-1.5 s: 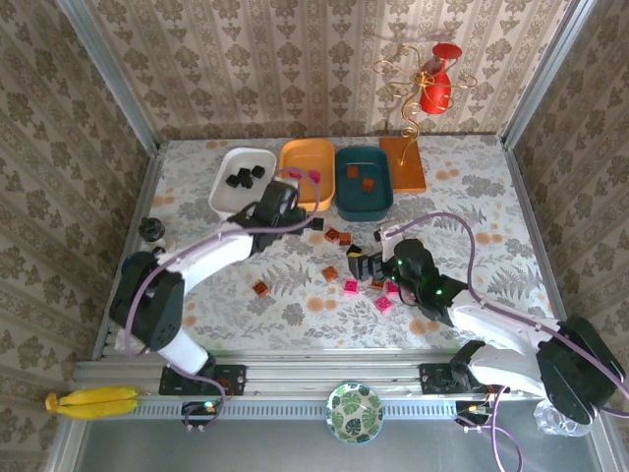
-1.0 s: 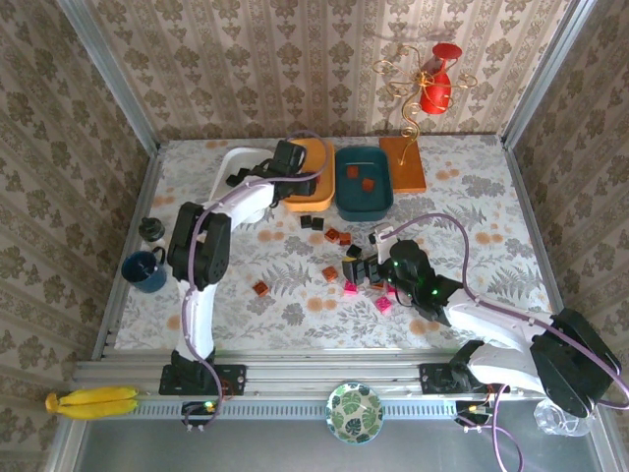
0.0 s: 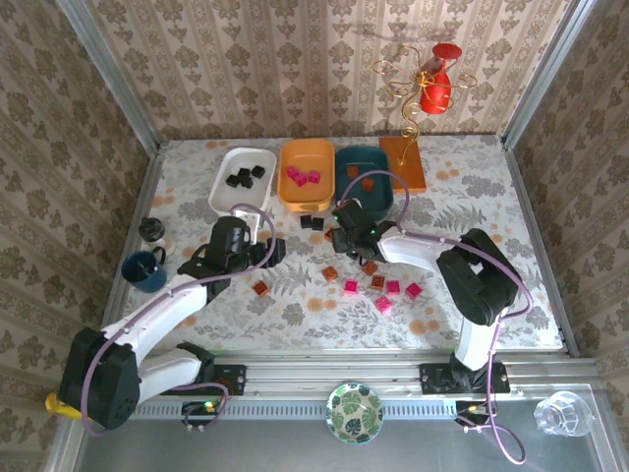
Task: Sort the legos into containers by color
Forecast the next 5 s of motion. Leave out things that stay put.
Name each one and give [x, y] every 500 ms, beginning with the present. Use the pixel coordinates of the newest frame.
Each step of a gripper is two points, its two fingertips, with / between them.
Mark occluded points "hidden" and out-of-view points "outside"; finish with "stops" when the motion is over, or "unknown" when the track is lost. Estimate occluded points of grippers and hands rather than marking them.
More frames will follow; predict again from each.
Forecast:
robot's left gripper: [257, 239]/[281, 242] [255, 241]/[279, 244] [255, 240]/[279, 243] [259, 237]/[282, 240] [265, 246]/[288, 247] [265, 251]/[288, 254] [260, 253]/[283, 256] [259, 253]/[283, 256] [261, 253]/[284, 256] [261, 253]/[284, 256] [243, 269]/[268, 269]
robot's right gripper: [340, 238]/[358, 234] [342, 237]/[359, 234] [344, 236]/[354, 234] [360, 184]/[371, 184] [352, 171]/[373, 173] [337, 249]/[365, 239] [317, 240]/[340, 227] [318, 242]/[330, 233] [333, 239]/[342, 235] [349, 174]/[360, 175] [355, 196]/[380, 196]

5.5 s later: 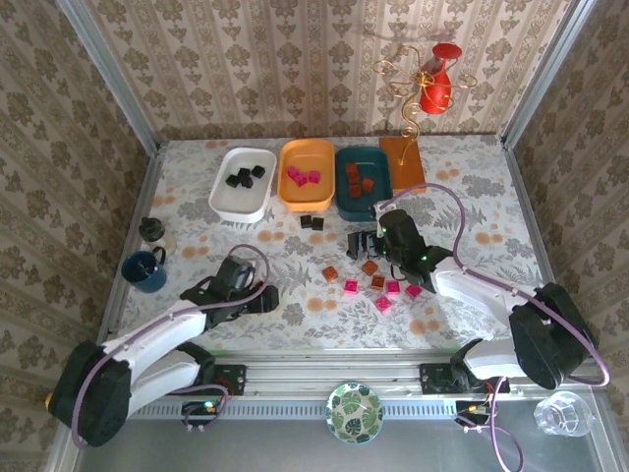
robot's left gripper: [250, 297]/[273, 296] [253, 293]/[270, 293] [272, 270]/[287, 271] [269, 274]/[289, 278] [275, 276]/[287, 279] [271, 277]/[291, 283] [282, 274]/[292, 277] [338, 191]/[347, 194] [335, 179]/[355, 186] [282, 244]/[304, 250] [270, 247]/[292, 252]
robot's right gripper: [354, 236]/[381, 231] [356, 236]/[384, 231] [356, 236]/[384, 230] [357, 237]/[385, 231] [357, 237]/[385, 231] [359, 235]/[387, 230] [360, 235]/[388, 230] [373, 234]/[406, 229] [377, 234]/[411, 231] [354, 258]/[381, 250] [350, 255]/[367, 248]

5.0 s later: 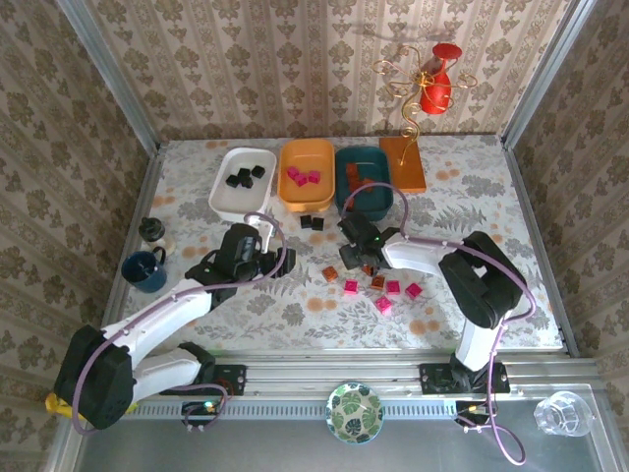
robot's left gripper: [269, 247]/[292, 252] [253, 249]/[277, 251] [200, 205]/[222, 193] [216, 189]/[234, 177] [208, 192]/[225, 179] [213, 217]/[229, 203] [201, 226]/[220, 212] [254, 241]/[276, 237] [291, 231]/[308, 233] [301, 216]/[315, 218] [299, 216]/[311, 218]
robot's right gripper: [350, 255]/[367, 248] [350, 247]/[360, 244] [315, 227]/[324, 224] [320, 232]/[329, 229] [317, 233]/[326, 230] [269, 203]/[277, 201] [243, 186]/[260, 184] [289, 193]/[314, 187] [361, 235]/[390, 227] [368, 242]/[397, 234] [368, 241]/[397, 233]

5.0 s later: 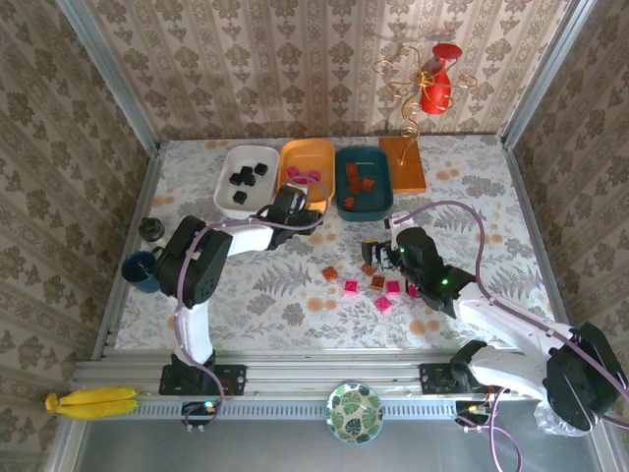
robot's left gripper: [299, 216]/[312, 218] [288, 233]/[301, 234] [292, 228]/[310, 230] [296, 223]/[306, 225] [246, 189]/[256, 188] [238, 187]/[260, 185] [305, 228]/[327, 233] [320, 216]/[336, 221] [315, 225]/[325, 228] [245, 186]/[255, 184] [235, 194]/[256, 188]

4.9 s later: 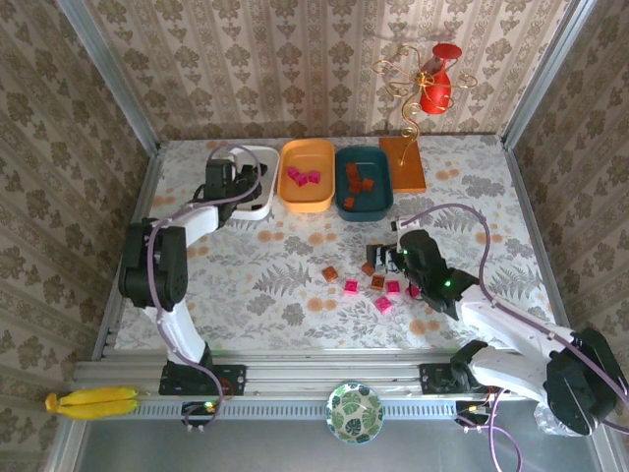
brown lego: [329, 273] hidden hidden hidden hidden hidden [371, 206] [371, 206] [371, 206] [371, 206] hidden
robot's left gripper: [234, 187]/[255, 182] [245, 229]/[267, 224] [246, 260]/[267, 256] [250, 267]/[272, 263] [280, 262]/[300, 263] [285, 261]/[305, 262] [291, 260]/[310, 260] [293, 259]/[312, 259] [290, 257]/[310, 258] [283, 253]/[304, 255] [277, 255]/[299, 258]
robot's right gripper: [373, 245]/[403, 240] [328, 279]/[355, 265] [318, 278]/[336, 267] [329, 252]/[339, 247] [359, 177]/[369, 178] [358, 197]/[385, 197] [367, 268]/[391, 261] [367, 269]/[384, 264] [367, 256]/[378, 253] [363, 174]/[373, 175] [355, 169]/[378, 170]

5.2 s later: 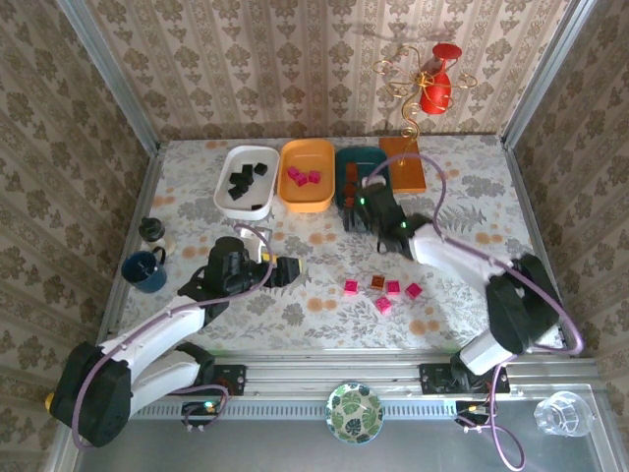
brown lego: [377, 282] hidden hidden hidden hidden hidden hidden hidden [353, 186] stops
pink lego: [392, 287] hidden hidden hidden hidden hidden [404, 281] [404, 281] [404, 281] hidden hidden
robot's left gripper: [277, 257]/[299, 261] [284, 259]/[306, 266] [285, 260]/[306, 267] [284, 260]/[306, 266] [283, 259]/[305, 265] [281, 259]/[304, 265] [267, 252]/[291, 255] [265, 253]/[289, 257] [306, 262]/[323, 272] stops
robot's right gripper: [352, 214]/[380, 210] [369, 284]/[393, 280] [368, 284]/[384, 282] [372, 285]/[387, 284] [371, 285]/[386, 284] [369, 277]/[381, 276] [351, 209]/[362, 209] [359, 174]/[379, 176] [394, 258]/[424, 260] [394, 279]/[415, 279] [390, 282]/[403, 281]

